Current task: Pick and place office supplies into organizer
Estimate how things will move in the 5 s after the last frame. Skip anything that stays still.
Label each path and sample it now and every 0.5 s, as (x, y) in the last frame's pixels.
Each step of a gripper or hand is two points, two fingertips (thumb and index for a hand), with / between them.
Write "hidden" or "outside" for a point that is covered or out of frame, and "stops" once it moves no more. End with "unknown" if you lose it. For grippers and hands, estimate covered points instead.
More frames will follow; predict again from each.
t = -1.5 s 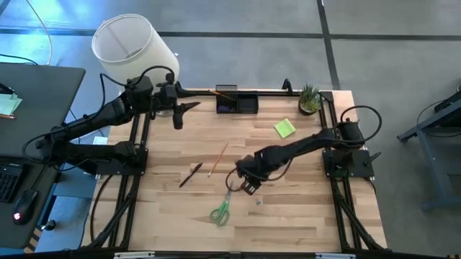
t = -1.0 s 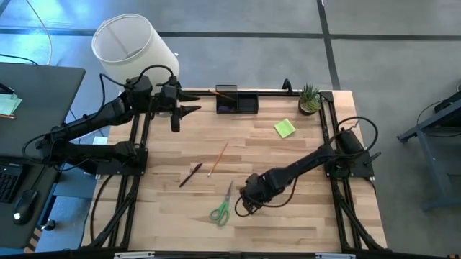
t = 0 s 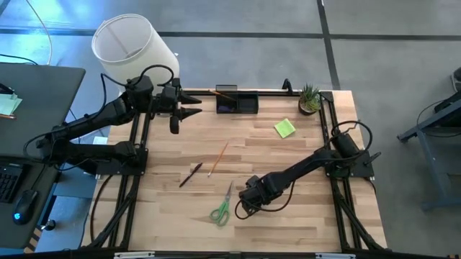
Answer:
robot's right gripper: (257, 206)/(264, 201) (258, 205)/(263, 201) (260, 201)/(264, 198) (261, 199)/(263, 197) (257, 191)/(258, 190) (250, 163)/(250, 163) (238, 183)/(242, 176) (241, 187)/(244, 181) stops

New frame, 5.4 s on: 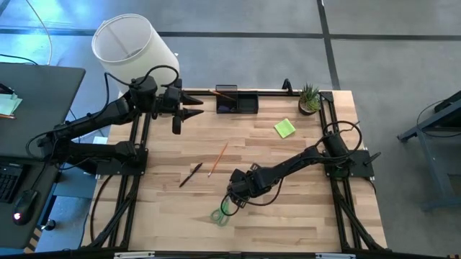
robot's right gripper: (240, 189)/(244, 181) (241, 188)/(245, 182) (241, 187)/(244, 181) (241, 188)/(244, 183) (243, 189)/(244, 186) (240, 188)/(242, 185) (235, 175)/(236, 173) (225, 139)/(225, 136) (226, 105)/(227, 103) (225, 99)/(226, 96) (225, 100)/(228, 95)

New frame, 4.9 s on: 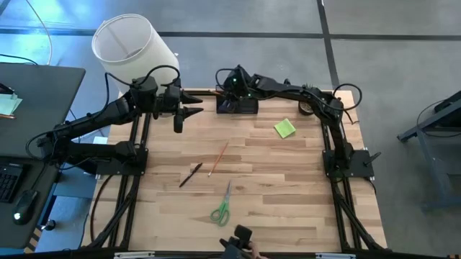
robot's left gripper: (203, 102)/(203, 109) (202, 102)/(203, 109) (202, 105)/(203, 112) (205, 105)/(205, 112) (217, 113)/(216, 121) (232, 138)/(231, 145) (208, 151)/(211, 156) (216, 160)/(219, 164) (213, 159)/(217, 163) (213, 160)/(217, 164) (214, 162)/(214, 162)
robot's right gripper: (224, 98)/(227, 93) (233, 117)/(236, 110) (246, 131)/(248, 126) (257, 142)/(260, 138) (255, 136)/(258, 132) (256, 139)/(258, 134) (253, 145)/(254, 140) (252, 140)/(253, 134) (254, 134)/(255, 128) stops

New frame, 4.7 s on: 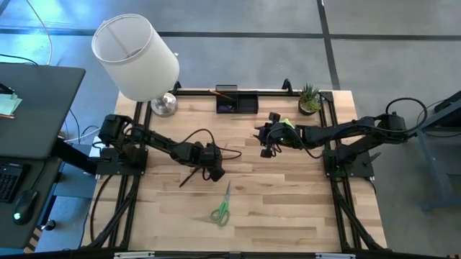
orange pencil: (218, 159) (222, 158) (226, 156) (230, 155) (233, 153) (235, 151) (237, 149) (236, 137) (230, 111) (218, 88) (219, 78)
robot's left gripper: (213, 160)/(216, 163) (214, 162)/(215, 162) (226, 159)/(226, 159) (230, 159)/(230, 160) (231, 159)/(231, 159) (232, 157)/(232, 157) (243, 152)/(243, 152) (233, 135)/(233, 135) (234, 136)/(234, 136) (231, 142)/(231, 142) (229, 140)/(229, 140)
robot's right gripper: (254, 134)/(255, 129) (252, 141)/(253, 135) (249, 155)/(248, 149) (244, 156)/(243, 150) (243, 155)/(242, 150) (243, 155)/(243, 154) (243, 152)/(243, 152) (242, 139)/(242, 139) (237, 115)/(237, 115) (224, 92)/(224, 92) (224, 83)/(224, 83)

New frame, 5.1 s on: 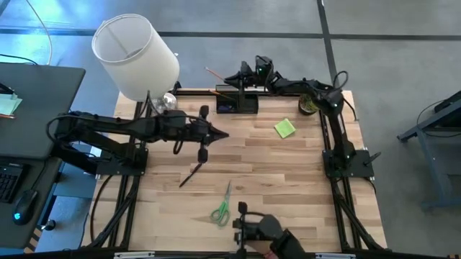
orange pencil: (220, 77) (217, 81) (215, 85) (216, 92) (218, 98) stops
robot's left gripper: (229, 136)/(229, 136) (228, 132)/(228, 132) (227, 133)/(227, 133) (226, 135)/(226, 135) (223, 134)/(223, 134) (215, 124)/(215, 124) (209, 120)/(209, 120) (203, 119)/(203, 119) (203, 119)/(203, 119) (206, 118)/(206, 118) (202, 112)/(204, 115)
robot's right gripper: (224, 82)/(224, 82) (221, 83)/(221, 82) (223, 86)/(223, 85) (226, 88)/(227, 86) (227, 86)/(227, 84) (240, 86)/(240, 83) (255, 114)/(256, 113) (256, 113)/(256, 112) (250, 112)/(251, 112) (253, 114)/(253, 114) (255, 107)/(255, 107)

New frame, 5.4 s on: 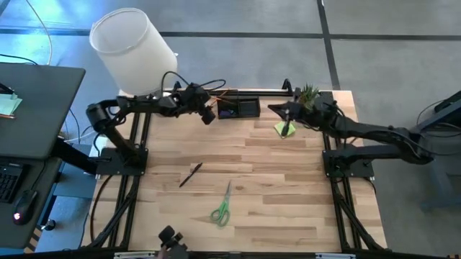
small blue clip: (230, 113) (230, 113) (230, 113) (231, 113) (234, 113) (234, 113) (235, 113) (236, 113) stops
black desk organizer: (238, 106) (238, 106) (238, 106) (240, 106) (242, 106) (243, 106) (244, 106) (245, 106) (247, 105) stops
yellow pencil: (223, 100) (223, 100) (223, 100) (224, 100) (226, 99) (227, 99) (228, 99) (229, 99) stops
hand on the left: (173, 255)/(164, 248) (175, 256)/(165, 251) (177, 254)/(167, 247) (181, 249)/(171, 241) (184, 249)/(175, 242) (184, 249)/(176, 242) (186, 249)/(177, 242) (189, 249)/(180, 242) (185, 251)/(175, 244) (181, 252)/(171, 245) (180, 250)/(171, 242)
robot's left gripper: (207, 101)/(212, 108) (206, 104)/(210, 109) (207, 105)/(210, 109) (210, 101)/(213, 105) (213, 104)/(217, 108) (214, 103)/(217, 108) (212, 106)/(214, 109) (218, 106)/(220, 108) (221, 103)/(222, 105) (211, 105)/(212, 107) (214, 92)/(215, 93)
robot's right gripper: (268, 106)/(268, 106) (273, 114)/(273, 114) (272, 115)/(272, 115) stops

